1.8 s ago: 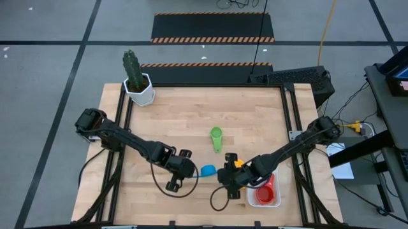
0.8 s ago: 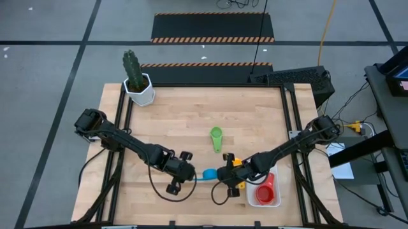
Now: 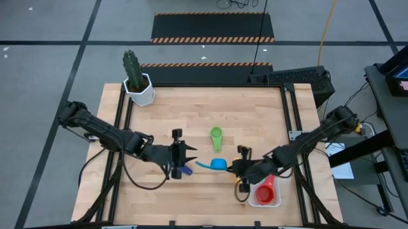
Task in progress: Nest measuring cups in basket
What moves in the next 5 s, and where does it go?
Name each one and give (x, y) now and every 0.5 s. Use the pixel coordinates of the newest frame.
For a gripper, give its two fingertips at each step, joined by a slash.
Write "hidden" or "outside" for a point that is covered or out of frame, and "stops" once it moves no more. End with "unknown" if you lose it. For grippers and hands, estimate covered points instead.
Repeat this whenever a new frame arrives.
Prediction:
light blue measuring cup: (215, 165) (220, 161) (222, 156) (219, 151) (218, 149) (217, 148) (215, 146) (214, 145) (221, 152) (234, 162) (241, 170)
robot's left gripper: (197, 149)/(197, 156) (200, 134)/(201, 140) (209, 144)/(208, 152) (209, 145)/(208, 158) (211, 149)/(210, 155) (212, 145)/(211, 152) (213, 148)/(213, 149) (212, 146)/(212, 146) (222, 153)/(222, 154) (232, 161)/(232, 161) (232, 161)/(231, 166)
robot's right gripper: (226, 170)/(226, 170) (234, 167)/(234, 167) (230, 163)/(230, 163) (222, 157)/(222, 157) (220, 156)/(220, 156) (219, 155)/(219, 155) (219, 154)/(219, 154) (229, 151)/(231, 145) (227, 151)/(228, 143) (227, 155)/(227, 149) (230, 157)/(230, 156)

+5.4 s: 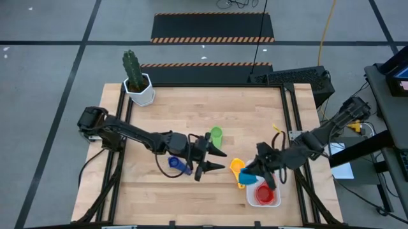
light blue measuring cup: (247, 176) (260, 189) (263, 197) (264, 192) stops
robot's left gripper: (227, 157)/(225, 168) (222, 173)/(220, 182) (215, 185)/(214, 194) (207, 194)/(206, 204) (207, 194)/(206, 203) (210, 188)/(209, 197) (214, 183)/(213, 192) (215, 181)/(214, 190) (215, 181)/(214, 191) (215, 177)/(215, 186) (214, 164)/(216, 173)
robot's right gripper: (242, 171)/(242, 171) (257, 183)/(257, 183) (262, 191)/(262, 191) (264, 181)/(264, 181) (264, 177)/(264, 177) (264, 177)/(264, 177) (264, 177)/(263, 176) (264, 175)/(263, 174) (269, 171)/(268, 169) (280, 165)/(280, 162) (277, 177)/(277, 174)

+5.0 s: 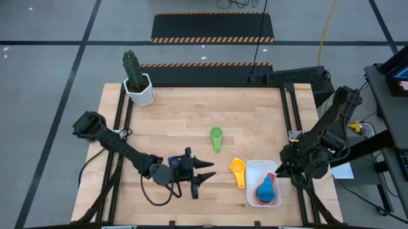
robot's left gripper: (214, 164)/(216, 173) (214, 160)/(216, 168) (215, 167)/(217, 174) (221, 159)/(223, 164) (227, 143)/(230, 148) (228, 136)/(231, 140) (229, 134)/(232, 137) (229, 133)/(232, 136) (229, 132)/(232, 135) (229, 132)/(232, 134) (230, 128)/(233, 131)
robot's right gripper: (277, 177)/(277, 174) (273, 172)/(273, 169) (274, 189)/(273, 186) (291, 189)/(290, 188) (280, 181)/(280, 178) (268, 176)/(268, 171) (268, 182)/(267, 178) (267, 181)/(266, 181) (271, 178)/(271, 178) stops

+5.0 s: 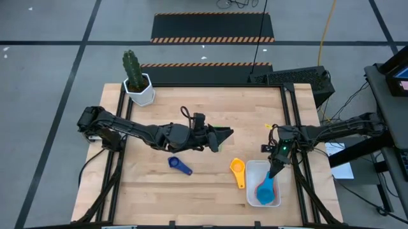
robot's left gripper: (230, 128)/(233, 131) (231, 128)/(233, 131) (231, 127)/(233, 130) (231, 127)/(234, 130) (231, 127)/(234, 130) (231, 127)/(234, 130) (231, 125)/(234, 128) (220, 122)/(225, 126) (210, 132)/(215, 136) (209, 139)/(213, 143) (208, 143)/(212, 149)
robot's right gripper: (270, 178)/(270, 178) (268, 177)/(268, 177) (267, 177)/(267, 176) (267, 176)/(266, 176) (267, 177)/(267, 176) (273, 175)/(273, 172) (272, 169)/(272, 166) (259, 168)/(259, 165) (255, 170)/(255, 170) (260, 174)/(260, 173) (264, 172)/(264, 172)

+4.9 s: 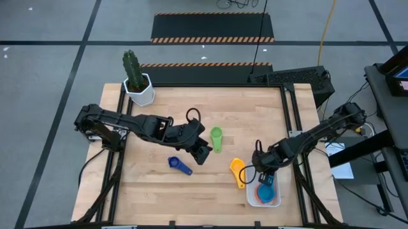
robot's left gripper: (208, 143)/(212, 148) (198, 146)/(203, 150) (213, 159)/(217, 161) (220, 173)/(224, 173) (233, 182)/(241, 183) (230, 176)/(238, 177) (229, 175)/(237, 176) (229, 176)/(237, 177) (235, 177)/(242, 177) (237, 177)/(241, 176) (238, 174)/(239, 174)
robot's right gripper: (264, 172)/(264, 172) (262, 173)/(262, 173) (264, 167)/(264, 167) (269, 162)/(269, 162) (273, 164)/(273, 164) stops

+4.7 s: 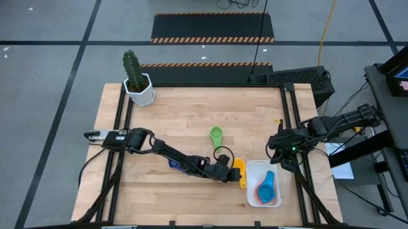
yellow measuring cup: (240, 171) (237, 166) (236, 153) (238, 126) (237, 97) (235, 92) (234, 87) (233, 83) (234, 86) (234, 86) (233, 83)
robot's left gripper: (238, 176)/(239, 176) (238, 173)/(238, 173) (234, 165)/(234, 165) (239, 136)/(239, 136) (238, 107)/(238, 107) (237, 104)/(237, 104) (240, 103)/(240, 103) (237, 92)/(237, 92) stops
robot's right gripper: (271, 163)/(271, 163) (272, 164)/(272, 164) (270, 162)/(270, 162) (253, 149)/(253, 149) (250, 129)/(249, 128) (249, 124)/(246, 122) (249, 114)/(247, 111) (248, 113)/(245, 111) (249, 104)/(246, 103) (250, 100)/(248, 100) (249, 101)/(249, 100)

